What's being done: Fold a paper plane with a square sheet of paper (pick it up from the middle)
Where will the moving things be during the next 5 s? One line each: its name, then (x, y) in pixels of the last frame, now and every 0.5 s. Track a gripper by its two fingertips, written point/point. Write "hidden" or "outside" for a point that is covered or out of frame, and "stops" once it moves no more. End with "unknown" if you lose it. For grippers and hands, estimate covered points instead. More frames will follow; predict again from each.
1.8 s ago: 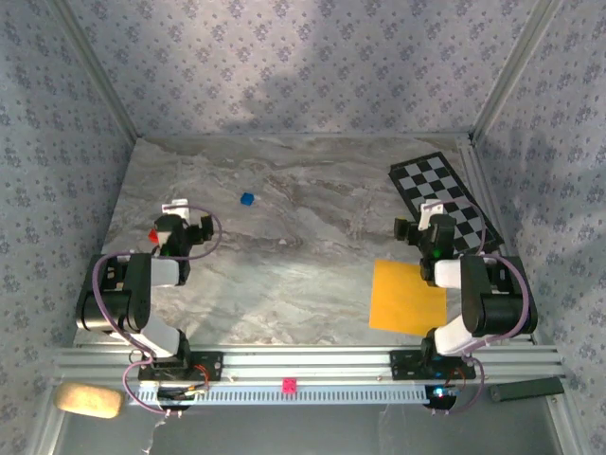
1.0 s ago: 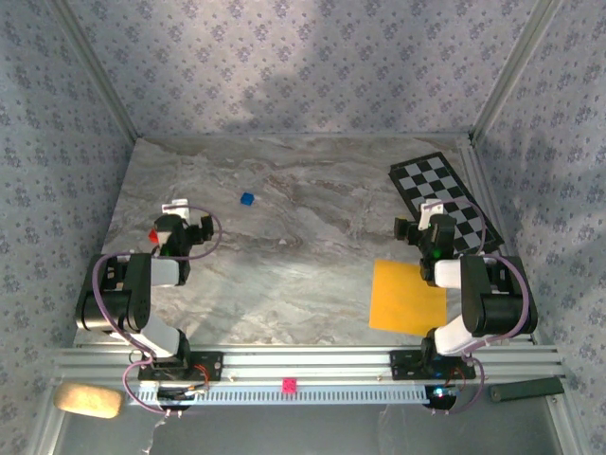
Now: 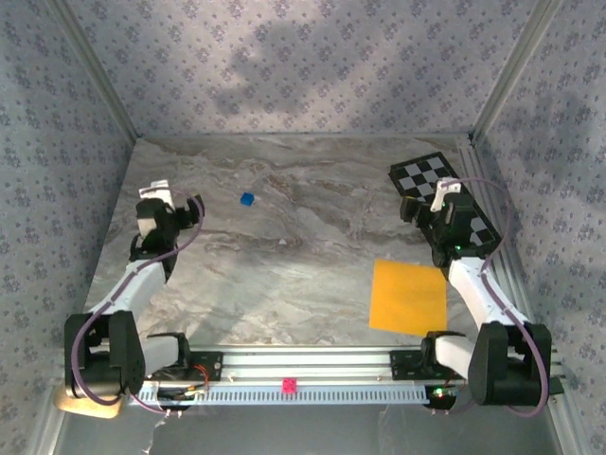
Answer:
orange square paper sheet: (409, 298) (409, 298) (382, 287) (354, 276) (334, 271) (317, 267) (301, 261) (293, 255) stops
robot's left gripper: (160, 205)/(193, 197) (196, 224)/(221, 213) (209, 238)/(234, 227) (194, 234)/(221, 221) (201, 234)/(224, 221) (216, 238)/(238, 225) (220, 242)/(242, 228) (231, 243)/(255, 230) (264, 238)/(296, 236) (271, 244)/(303, 246) (275, 251)/(307, 253)
robot's right gripper: (410, 199)/(443, 203) (391, 240)/(418, 256) (376, 274)/(404, 292) (335, 257)/(361, 274) (273, 238)/(298, 255) (303, 242)/(329, 256) (293, 251)/(318, 263) (289, 235)/(314, 250) (355, 219)/(380, 237) (356, 220)/(381, 235) (353, 224)/(378, 239)

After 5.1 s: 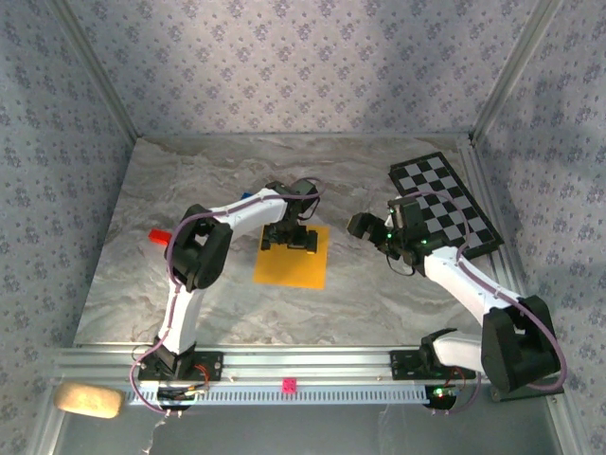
orange square paper sheet: (293, 255) (293, 255) (293, 255) (293, 255) (292, 255) (295, 255) (304, 253) (313, 252) (330, 237) (325, 244) (319, 243)
robot's left gripper: (275, 251)/(307, 252) (275, 251)/(307, 253) (276, 252)/(307, 254) (276, 252)/(307, 254) (276, 252)/(307, 254) (277, 252)/(305, 254) (288, 251)/(303, 252) (307, 249)/(317, 249) (325, 235)/(333, 231) (317, 243)/(326, 239) (306, 246)/(318, 241)
robot's right gripper: (352, 226)/(378, 241) (353, 230)/(379, 245) (353, 231)/(378, 246) (353, 231)/(378, 247) (353, 232)/(378, 247) (353, 231)/(378, 246) (359, 226)/(385, 242) (362, 227)/(388, 243) (367, 225)/(393, 242) (364, 223)/(388, 239) (348, 224)/(373, 235)

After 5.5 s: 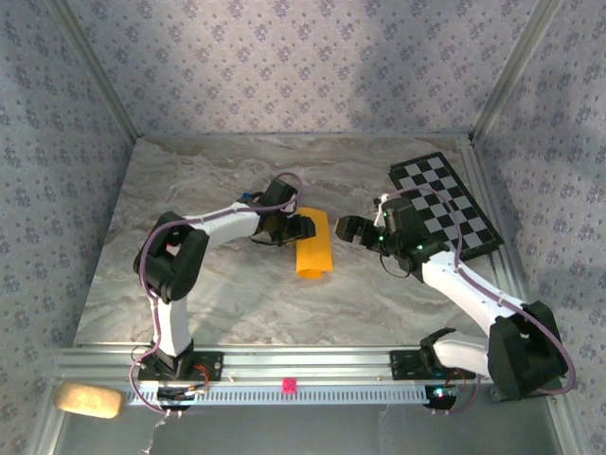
robot's left gripper: (297, 240)/(312, 236) (288, 242)/(301, 238) (284, 244)/(299, 241) stops
robot's right gripper: (339, 226)/(365, 235) (336, 232)/(363, 241) (337, 232)/(364, 241) (336, 235)/(363, 244) (332, 239)/(359, 249) (331, 241)/(358, 251) (331, 241)/(358, 252) (331, 240)/(358, 251) (326, 243)/(349, 254) (326, 245)/(333, 249) (330, 242)/(336, 246)

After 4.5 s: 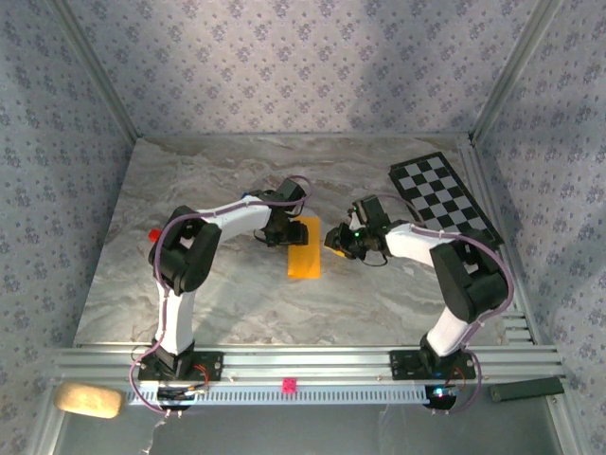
robot's left gripper: (282, 244)/(300, 243) (282, 245)/(300, 243) (282, 245)/(300, 243) (282, 245)/(300, 243) (282, 245)/(300, 244) (282, 245)/(300, 244) (282, 244)/(302, 242) (286, 224)/(291, 221) (306, 235)/(306, 235) (302, 251)/(302, 251) (300, 249)/(301, 248)
robot's right gripper: (326, 245)/(333, 249) (330, 242)/(336, 246) (330, 243)/(334, 246) (323, 242)/(323, 242) (313, 240)/(313, 240) (310, 244)/(310, 244) (312, 245)/(312, 245) (317, 246)/(318, 246) stops

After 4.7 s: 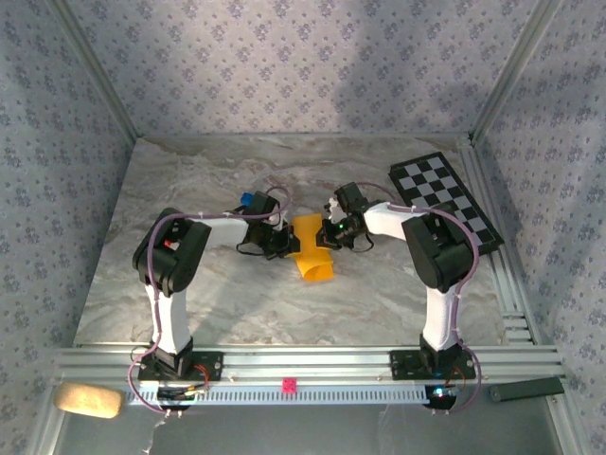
robot's left gripper: (300, 253)/(300, 253) (306, 244)/(306, 244) (301, 263)/(301, 263) (303, 256)/(305, 255) (304, 271)/(305, 271) (306, 273)/(308, 272) (304, 279)/(304, 279) (301, 284)/(301, 284) (299, 286)/(301, 286) (307, 237)/(308, 237) (301, 246)/(302, 245)

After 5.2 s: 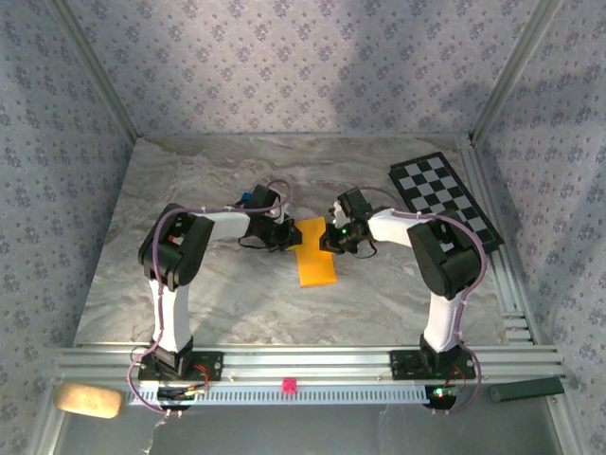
robot's left gripper: (301, 245)/(303, 245) (302, 233)/(304, 232) (299, 233)/(301, 233) (299, 224)/(300, 224) (297, 221)/(298, 220) (294, 216)/(296, 215) (301, 229)/(303, 228) (309, 268)/(312, 266) (299, 281)/(302, 280) (286, 248)/(289, 246) (297, 227)/(299, 225)
robot's right gripper: (322, 251)/(322, 251) (322, 251)/(322, 251) (322, 251)/(322, 251) (322, 251)/(322, 251) (322, 250)/(322, 251) (322, 250)/(322, 251) (323, 251)/(323, 251) (323, 251)/(323, 251) (323, 251)/(323, 251) (320, 255)/(320, 255) (332, 247)/(339, 250)

